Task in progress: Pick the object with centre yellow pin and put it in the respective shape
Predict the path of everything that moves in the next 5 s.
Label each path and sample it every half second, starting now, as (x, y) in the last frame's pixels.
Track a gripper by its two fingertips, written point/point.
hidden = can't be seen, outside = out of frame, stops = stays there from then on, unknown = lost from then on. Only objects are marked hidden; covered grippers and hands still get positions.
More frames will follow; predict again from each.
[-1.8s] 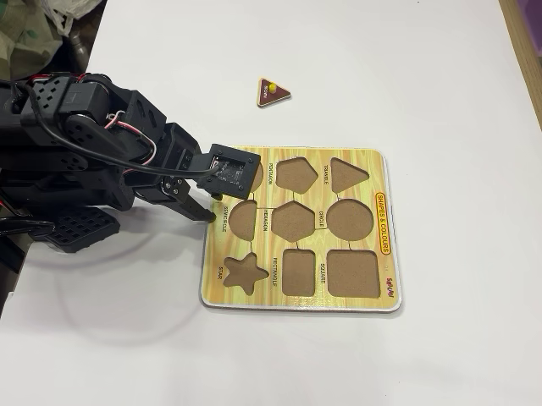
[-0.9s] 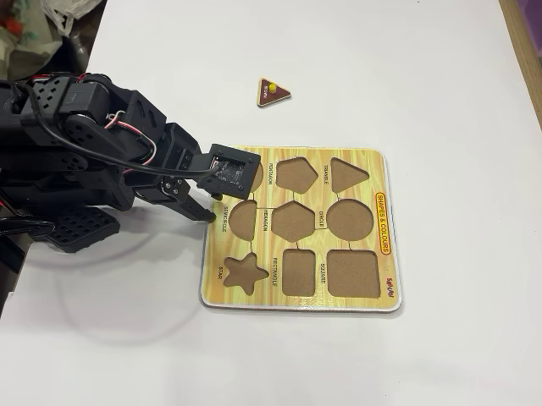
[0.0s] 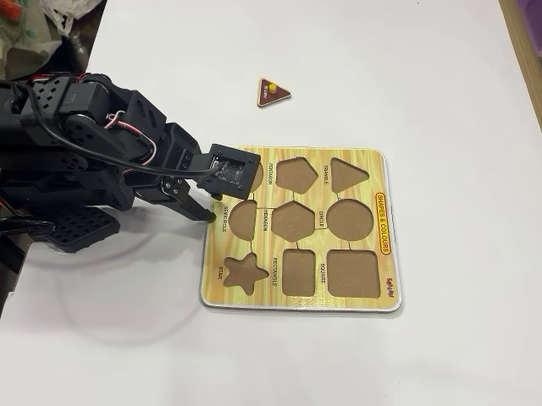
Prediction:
gripper: (214, 208)/(208, 222) (214, 208)/(208, 222) (214, 208)/(208, 222) (221, 192)/(214, 207) (265, 161)/(260, 176) (263, 104)/(260, 118) (253, 73)/(253, 85) (269, 50)/(270, 63) (275, 71)/(275, 83) (278, 72)/(277, 85) (275, 81)/(274, 93)

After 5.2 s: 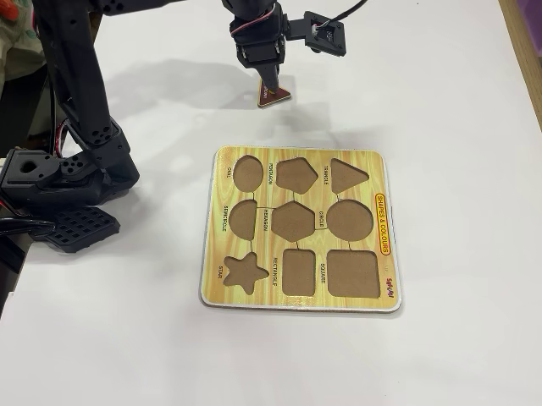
brown triangle piece with yellow pin: (272, 93) (272, 93) (272, 93) (270, 93) (267, 93) (263, 94) (261, 94) stops
gripper: (275, 80)/(274, 93) (282, 75)/(282, 88) (275, 88)/(275, 100) (275, 88)/(275, 100) (275, 87)/(275, 87) (270, 93)/(270, 93) (270, 94)/(270, 99) (264, 89)/(264, 95) (264, 89)/(264, 95) (261, 93)/(262, 98) (260, 95)/(260, 101)

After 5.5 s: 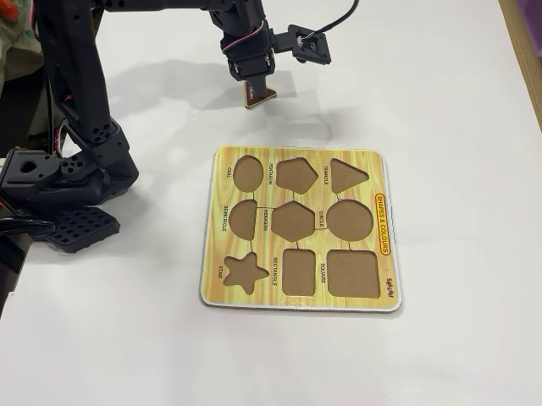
brown triangle piece with yellow pin: (257, 93) (257, 93) (257, 91) (274, 78) (307, 99) (323, 135) (319, 152) (318, 164) (328, 176) (341, 167) (340, 163)
gripper: (257, 98)/(258, 104) (257, 99)/(257, 104) (259, 90)/(259, 94) (276, 72)/(277, 77) (313, 98)/(313, 103) (329, 134)/(329, 140) (322, 149)/(322, 154) (321, 163)/(322, 168) (334, 172)/(335, 178) (345, 160)/(346, 165) (341, 157)/(343, 162)

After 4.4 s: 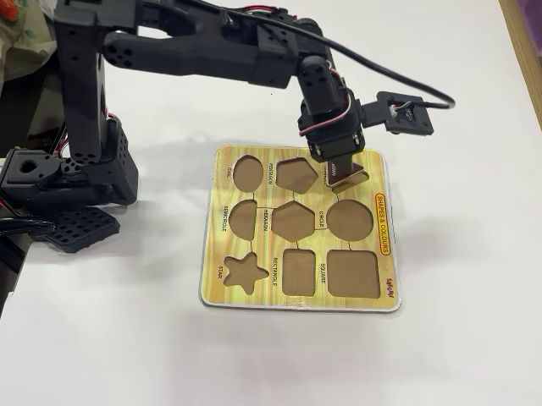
brown triangle piece with yellow pin: (341, 168) (340, 161) (344, 171) (352, 174) (352, 175) (351, 176) stops
gripper: (344, 163)/(345, 168) (341, 155)/(343, 160) (345, 166)/(347, 171) (354, 170)/(356, 175) (354, 169)/(356, 174) (354, 169)/(356, 174) (350, 174)/(351, 179) (350, 174)/(351, 179) (351, 173)/(351, 178) (347, 168)/(348, 173) (335, 162)/(338, 178)

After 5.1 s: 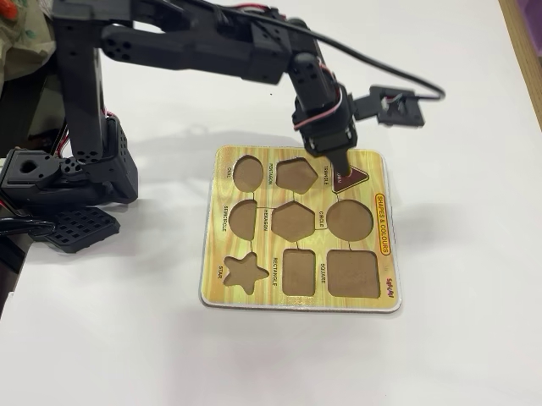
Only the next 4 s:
gripper: (341, 154)/(345, 171) (321, 130)/(324, 148) (306, 98)/(310, 117) (287, 118)/(286, 139) (272, 153)/(270, 173) (261, 180)/(259, 199) (238, 192)/(236, 210) (216, 199)/(212, 216) (215, 199)/(212, 216)

